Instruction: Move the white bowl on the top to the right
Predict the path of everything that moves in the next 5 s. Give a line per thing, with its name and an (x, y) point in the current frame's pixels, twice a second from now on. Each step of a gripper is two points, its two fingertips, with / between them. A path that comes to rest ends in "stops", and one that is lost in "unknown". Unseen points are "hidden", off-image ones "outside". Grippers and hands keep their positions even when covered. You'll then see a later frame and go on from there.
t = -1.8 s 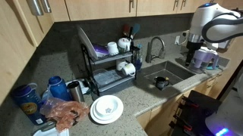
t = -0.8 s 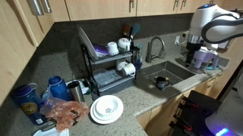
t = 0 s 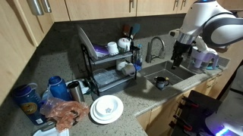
gripper: (171, 60)/(172, 68) (164, 67)/(165, 77) (162, 71)/(162, 81) (162, 71)/(162, 81) (158, 77)/(158, 86) (144, 87)/(142, 96) (131, 90)/(127, 98) (125, 93)/(120, 102) (121, 96)/(115, 105) (120, 96)/(112, 103) (118, 100)/(113, 105)

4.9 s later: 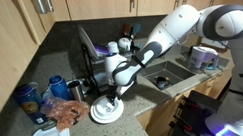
gripper: (118, 99)/(113, 105) (117, 101)/(115, 103) (116, 101)/(115, 101) (117, 100)/(115, 102) (121, 100)/(114, 105) (119, 102)/(116, 104) (118, 100)/(114, 102) (116, 102)/(116, 103) (119, 102)/(115, 105) (122, 101)/(113, 107) (120, 105)/(115, 109)

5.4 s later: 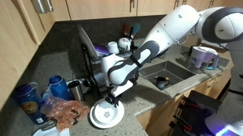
white bowl with flower pattern: (105, 111) (105, 111) (104, 111) (104, 111) (105, 110) (105, 110) (105, 109) (106, 106) (104, 105) (103, 108) (102, 110)
gripper: (117, 105)/(115, 107) (116, 105)/(115, 106) (115, 104)/(113, 105) (115, 104)/(113, 105) (118, 103)/(114, 107) (116, 103)/(114, 105) (115, 102)/(113, 104) (114, 97)/(113, 98) (111, 96)/(109, 97) (110, 101)/(108, 102) (112, 107)/(109, 109)

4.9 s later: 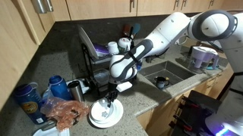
white bowl with flower pattern: (102, 110) (102, 110) (102, 109) (105, 107) (115, 99) (125, 92) (139, 91) (149, 90) (152, 87) stops
gripper: (111, 105)/(109, 107) (112, 110)/(111, 111) (112, 110)/(111, 110) (109, 105)/(109, 105) (116, 96)/(115, 97) (131, 91)/(130, 91) (146, 92)/(145, 92) (155, 91)/(154, 91) (158, 89)/(157, 89) (158, 90)/(157, 90) (159, 92)/(159, 92)

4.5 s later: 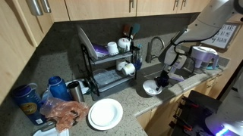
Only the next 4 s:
gripper: (158, 90)/(157, 90) (159, 92)/(159, 92) (160, 92)/(159, 92) (160, 92)/(159, 92) (163, 92)/(158, 91) (164, 88)/(156, 87) (164, 83)/(157, 83) (157, 79)/(152, 82) (149, 77)/(146, 84)

